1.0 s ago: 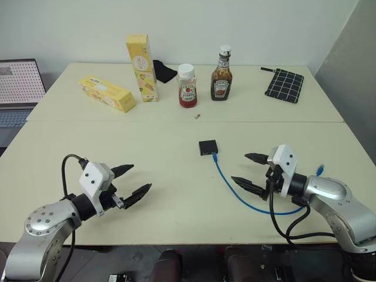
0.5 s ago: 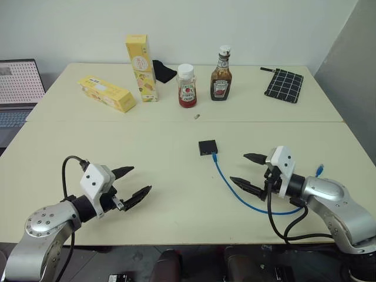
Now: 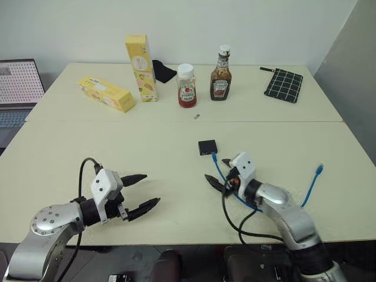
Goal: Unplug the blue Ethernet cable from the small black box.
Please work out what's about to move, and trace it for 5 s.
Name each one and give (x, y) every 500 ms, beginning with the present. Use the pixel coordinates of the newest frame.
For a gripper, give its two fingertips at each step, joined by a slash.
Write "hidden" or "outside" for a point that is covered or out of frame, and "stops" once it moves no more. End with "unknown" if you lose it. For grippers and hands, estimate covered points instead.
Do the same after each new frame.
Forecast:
small black box: (208, 147) (207, 147) (210, 146) (179, 164) (172, 172) (175, 174) (171, 172) (175, 174) (179, 175) (178, 176) (179, 179)
blue Ethernet cable: (267, 192) (267, 192) (271, 190) (261, 184) (258, 179) (260, 180) (260, 179) (264, 180) (267, 182) stops
left gripper: (147, 176)/(160, 199) (150, 170)/(162, 193) (147, 166)/(161, 187) (161, 155)/(172, 169) (172, 161)/(179, 177) (177, 168)/(179, 173) (174, 167)/(176, 172) (178, 169)/(179, 174) (182, 171)/(182, 176) (181, 172)/(181, 177) (182, 175)/(182, 179)
right gripper: (222, 160)/(204, 175) (219, 155)/(206, 159) (223, 153)/(220, 155) (194, 157)/(193, 161) (187, 160)/(187, 166) (190, 161)/(190, 166) (192, 157)/(196, 177) (193, 159)/(193, 178) (194, 161)/(191, 179) (193, 163)/(190, 180) (191, 172)/(190, 176)

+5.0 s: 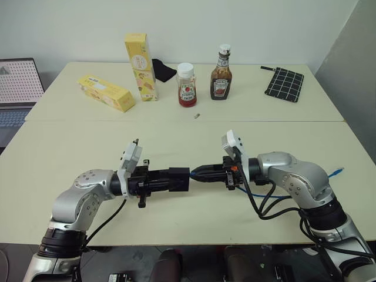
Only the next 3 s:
small black box: (179, 179) (177, 183) (166, 179) (163, 170) (149, 162) (136, 154) (125, 147)
blue Ethernet cable: (267, 184) (269, 187) (276, 177) (281, 173) stops
left gripper: (182, 175)/(182, 179) (179, 179)/(179, 185) (169, 175)/(170, 181) (166, 166)/(168, 171) (147, 163)/(155, 167) (128, 159)/(143, 163) (110, 164)/(130, 168)
right gripper: (191, 172)/(190, 176) (199, 177)/(197, 181) (211, 152)/(211, 155) (227, 140)/(220, 147) (217, 145)/(211, 155) (208, 149)/(202, 164) (203, 154)/(196, 170)

